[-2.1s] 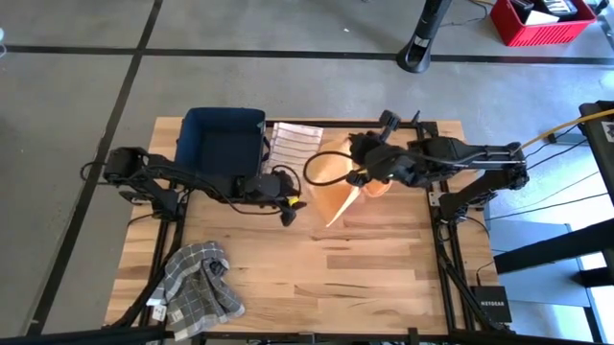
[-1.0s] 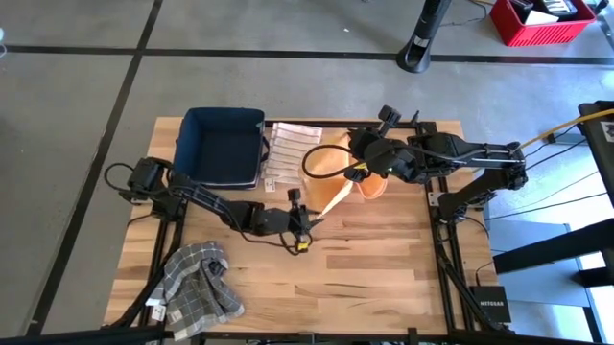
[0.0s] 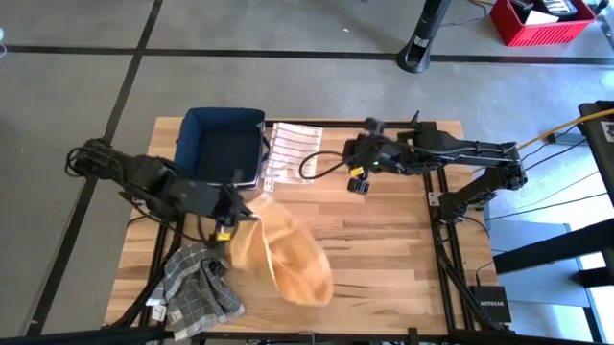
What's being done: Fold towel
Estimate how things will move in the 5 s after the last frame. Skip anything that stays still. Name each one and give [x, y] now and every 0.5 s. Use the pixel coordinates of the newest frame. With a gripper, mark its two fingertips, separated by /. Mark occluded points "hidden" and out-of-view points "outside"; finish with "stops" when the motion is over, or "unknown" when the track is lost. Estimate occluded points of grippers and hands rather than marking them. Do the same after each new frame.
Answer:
orange towel: [281, 254] [280, 261] [279, 267] [279, 267] [281, 273] [300, 222] [305, 194] [303, 203] [317, 212] [319, 213] [322, 218]
robot's left gripper: [258, 217]/[258, 217] [246, 260]/[246, 260] [245, 272]/[245, 272] [246, 271]/[246, 272] [249, 267]/[249, 267] [253, 263]/[252, 264] [254, 218]/[254, 218] [232, 241]/[232, 241] [233, 246]/[233, 247] [239, 242]/[239, 242] [242, 238]/[242, 238]
robot's right gripper: [343, 160]/[346, 148] [308, 204]/[309, 194] [304, 243]/[304, 236] [296, 257]/[295, 256] [294, 249]/[293, 249] [313, 197]/[313, 197] [354, 144]/[354, 144] [359, 211]/[359, 211] [372, 239]/[375, 231] [307, 180]/[311, 166] [313, 223]/[312, 213]

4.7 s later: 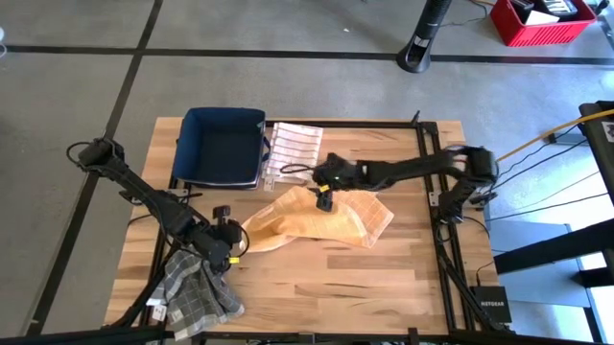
orange towel: [319, 213] [324, 221] [324, 223] [325, 222] [326, 220] [324, 220] [325, 220] [327, 221] [326, 221] [324, 226] [324, 226]
robot's left gripper: [240, 241]/[240, 241] [243, 238]/[243, 238] [248, 235]/[248, 236] [249, 235]/[249, 235] [251, 236]/[251, 237] [252, 236]/[252, 237] [252, 236]/[252, 237] [251, 236]/[251, 237] [249, 253]/[249, 253] [242, 264]/[242, 264] [242, 262]/[242, 262]
robot's right gripper: [309, 189]/[312, 177] [320, 245]/[319, 235] [333, 257]/[330, 246] [319, 222]/[320, 212] [317, 222]/[317, 212] [317, 224]/[317, 215] [319, 220]/[319, 217] [321, 201]/[321, 200] [341, 211]/[341, 208] [322, 219]/[322, 210] [320, 225]/[319, 216]

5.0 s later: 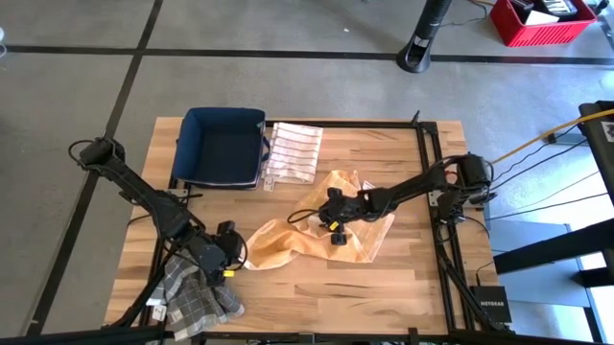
orange towel: [324, 226] [324, 228] [323, 228] [317, 211] [320, 169] [329, 131] [326, 135] [318, 173] [315, 208] [316, 217] [313, 219]
robot's left gripper: [242, 262]/[242, 262] [242, 262]/[242, 262] [242, 262]/[242, 262] [243, 243]/[243, 243] [248, 170]/[248, 170] [231, 93]/[231, 94] [222, 65]/[222, 65] [245, 141]/[245, 142] [264, 211]/[264, 212] [273, 240]/[273, 240] [247, 245]/[249, 253]
robot's right gripper: [320, 225]/[319, 216] [318, 232]/[317, 224] [319, 226]/[318, 225] [336, 185]/[336, 185] [373, 129]/[373, 129] [418, 67]/[418, 67] [428, 55]/[428, 55] [382, 130]/[382, 130] [363, 194]/[363, 194] [363, 199]/[363, 199] [362, 200]/[362, 200]

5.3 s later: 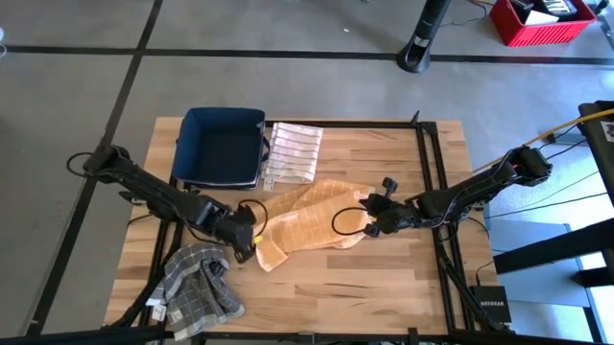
robot's left gripper: [247, 236]/[251, 243] [243, 241]/[247, 248] [246, 245]/[251, 250] [243, 244]/[248, 250] [247, 248]/[251, 254] [249, 248]/[249, 249] [236, 244]/[236, 244] stops
robot's right gripper: [360, 201]/[360, 201] [360, 201]/[360, 201] [360, 201]/[360, 201] [360, 201]/[360, 201] [360, 202]/[360, 202] [360, 202]/[360, 202] [360, 235]/[360, 235] [365, 237]/[369, 226] [356, 235]/[362, 226] [356, 229]/[356, 228] [362, 209]/[362, 209]

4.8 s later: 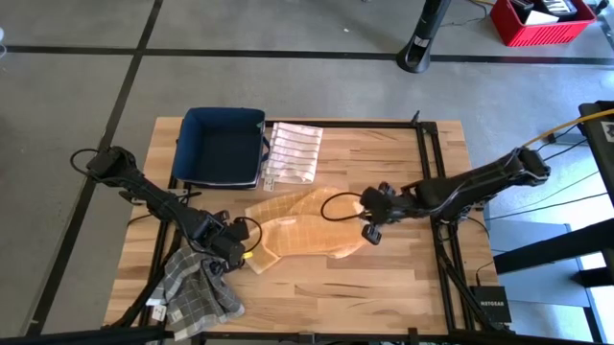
orange towel: [305, 225] [308, 225] [309, 225] [310, 226] [310, 226] [310, 226] [310, 226] [310, 226] [308, 224] [309, 208] [315, 179]
robot's left gripper: [239, 244]/[239, 245] [240, 243]/[240, 243] [241, 241]/[242, 241] [242, 241]/[242, 241] [242, 241]/[242, 241] [242, 241]/[242, 241] [241, 241]/[241, 242] [241, 242]/[241, 242] [239, 238]/[239, 239] [243, 191]/[243, 192] [232, 120]/[232, 120]
robot's right gripper: [359, 216]/[359, 216] [355, 214]/[355, 214] [353, 223]/[354, 221] [353, 244]/[351, 233] [355, 266]/[353, 256] [350, 272]/[349, 261] [349, 268]/[351, 254] [349, 265]/[351, 260] [355, 243]/[355, 243] [373, 185]/[373, 184] [401, 125]/[402, 125]

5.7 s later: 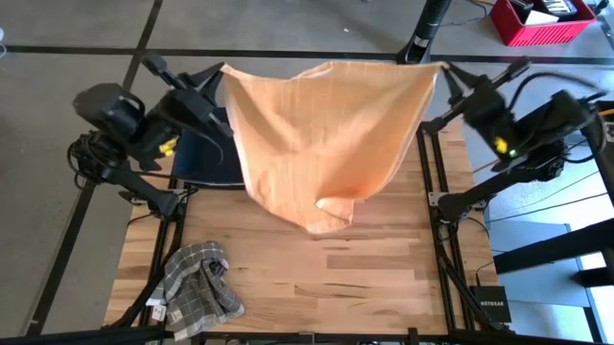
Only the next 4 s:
orange towel: [323, 137] [329, 114] [333, 100] [330, 110] [311, 153] [306, 192] [324, 228] [318, 211] [317, 196]
robot's left gripper: [224, 63]/[224, 63] [215, 40]/[216, 40] outside [209, 19]/[210, 20] [202, 89]/[203, 90] [198, 147]/[198, 148] [188, 184]/[188, 185] [162, 158]/[162, 159] [193, 124]/[193, 125]
robot's right gripper: [441, 61]/[442, 61] [467, 32]/[468, 31] [485, 8]/[486, 7] [476, 18]/[477, 17] [438, 82]/[439, 82] [430, 140]/[430, 140] [466, 165]/[466, 164] [476, 150]/[476, 150] [452, 123]/[453, 122]

